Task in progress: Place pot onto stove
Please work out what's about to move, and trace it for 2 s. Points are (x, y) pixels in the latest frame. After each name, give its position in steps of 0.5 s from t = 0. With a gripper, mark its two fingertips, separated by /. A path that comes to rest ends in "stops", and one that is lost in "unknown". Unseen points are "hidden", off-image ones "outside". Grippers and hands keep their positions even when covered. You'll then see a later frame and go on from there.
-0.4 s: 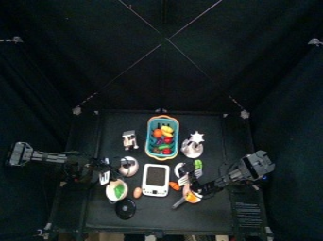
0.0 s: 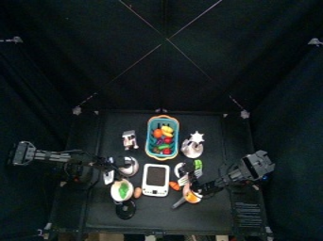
pot with green vegetable: (122, 191) (131, 189) (145, 183) (153, 179) (153, 175)
robot's left gripper: (121, 176)/(121, 182) (132, 174)/(132, 180) (145, 169)/(145, 175) (153, 164)/(154, 170) (153, 161)/(155, 167)

